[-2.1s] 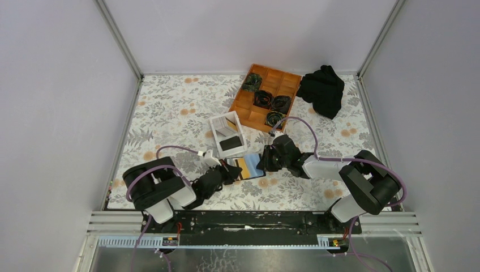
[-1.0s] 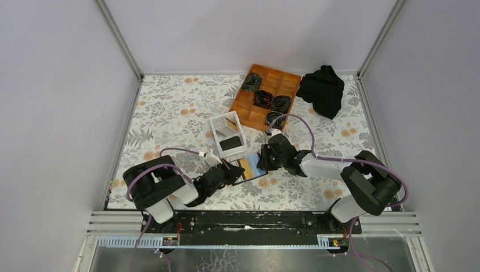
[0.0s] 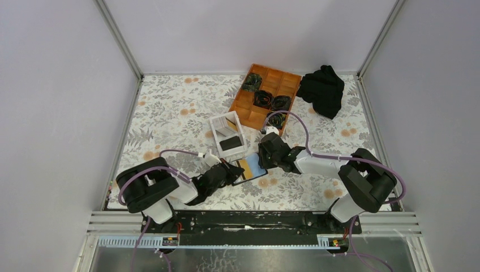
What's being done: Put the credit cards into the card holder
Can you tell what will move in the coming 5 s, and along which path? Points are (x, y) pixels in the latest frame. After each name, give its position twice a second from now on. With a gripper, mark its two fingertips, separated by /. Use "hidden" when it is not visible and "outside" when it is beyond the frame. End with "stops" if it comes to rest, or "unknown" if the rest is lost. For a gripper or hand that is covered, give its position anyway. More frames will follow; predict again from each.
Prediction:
robot's left gripper: (243, 168)/(243, 168) (243, 168)/(243, 168) (242, 169)/(242, 169) (242, 169)/(242, 169) (242, 168)/(242, 168) (244, 168)/(244, 168) (246, 168)/(247, 167) (247, 168)/(251, 164) stops

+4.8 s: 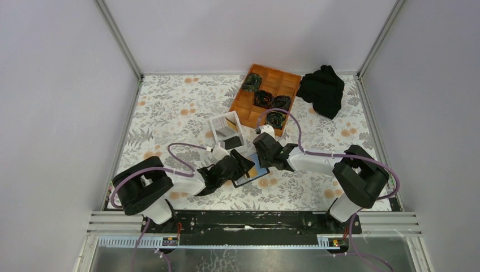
robot's left gripper: (245, 168)/(253, 163) (245, 169)/(253, 163) (245, 169)/(254, 163) (247, 167)/(256, 162) (247, 167)/(256, 162) (248, 165)/(260, 160) stops
robot's right gripper: (262, 161)/(267, 159) (263, 161)/(268, 160) (266, 160)/(271, 159) stops

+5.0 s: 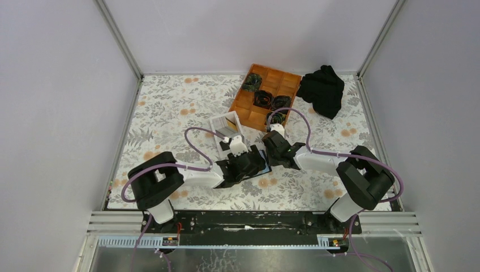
black card holder with blue sleeves: (251, 166) (249, 168) (243, 171) stops
robot's left gripper: (247, 166)/(262, 162) (244, 168)/(259, 163) (238, 171)/(254, 166) (238, 171)/(253, 166) (237, 171)/(253, 166) (237, 171)/(253, 166) (233, 173)/(250, 167) (229, 174)/(245, 168) (226, 178)/(227, 177) (224, 176)/(224, 176) (230, 173)/(230, 173)
robot's right gripper: (270, 160)/(274, 159) (266, 160)/(271, 160) (264, 161)/(269, 160) (264, 161)/(269, 160) (263, 160)/(267, 159) stops

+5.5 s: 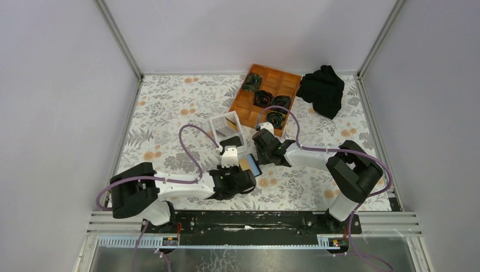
robot's right gripper: (260, 159)/(264, 158) (260, 159)/(264, 158) (260, 159)/(264, 158) (260, 159)/(264, 158) (260, 159)/(264, 158) (260, 159)/(264, 158) (260, 159)/(265, 158) (259, 158)/(266, 156) (253, 161)/(260, 159) (250, 168)/(256, 166) (247, 170)/(253, 168)

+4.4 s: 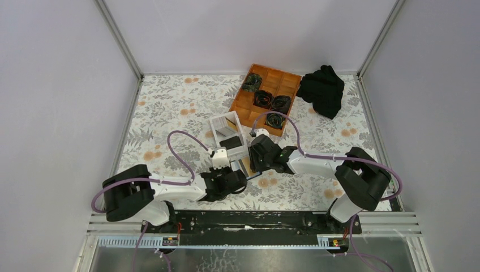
gold card with black stripe: (248, 166) (247, 165) (245, 165) (245, 165) hidden hidden (230, 174) stops
robot's left gripper: (229, 174)/(229, 174) (228, 174)/(228, 174) (228, 174)/(228, 174) (228, 174)/(228, 174) (228, 174)/(228, 174) (228, 174)/(228, 174) (225, 176)/(225, 176) (222, 179)/(222, 179) (219, 180)/(219, 180) (210, 168)/(215, 167) (200, 157)/(214, 152)
robot's right gripper: (251, 167)/(257, 165) (247, 170)/(253, 168) (246, 169)/(251, 168) (242, 168)/(248, 167) (238, 170)/(243, 169) (236, 171)/(240, 170) (232, 172)/(236, 171) (233, 172)/(236, 172) (241, 166)/(245, 165) (233, 154)/(238, 153) (225, 127)/(234, 125)

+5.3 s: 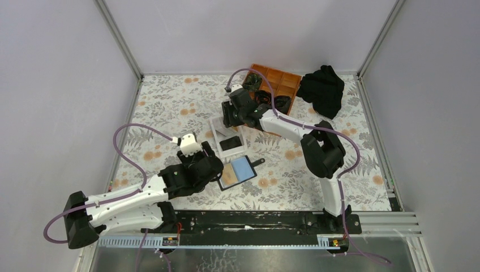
gold credit card: (232, 125) (232, 125) (232, 125) (232, 125) (231, 124) (231, 122) (232, 121) (238, 123) (249, 140) (254, 164) (255, 172)
robot's left gripper: (198, 156)/(212, 151) (199, 155)/(213, 150) (199, 156)/(213, 151) (199, 155)/(213, 151) (200, 155)/(214, 150) (200, 155)/(214, 150) (202, 153)/(216, 148) (203, 145)/(219, 139) (216, 142)/(234, 143) (238, 149)/(251, 160) (249, 163)/(255, 174)
robot's right gripper: (225, 122)/(233, 120) (224, 122)/(232, 120) (225, 122)/(228, 121) (225, 121)/(227, 121) (227, 122)/(228, 122) (233, 120)/(233, 120) (234, 122)/(234, 122) (241, 116)/(241, 116) (256, 136)/(256, 136) (260, 162)/(260, 162) (261, 168)/(261, 168)

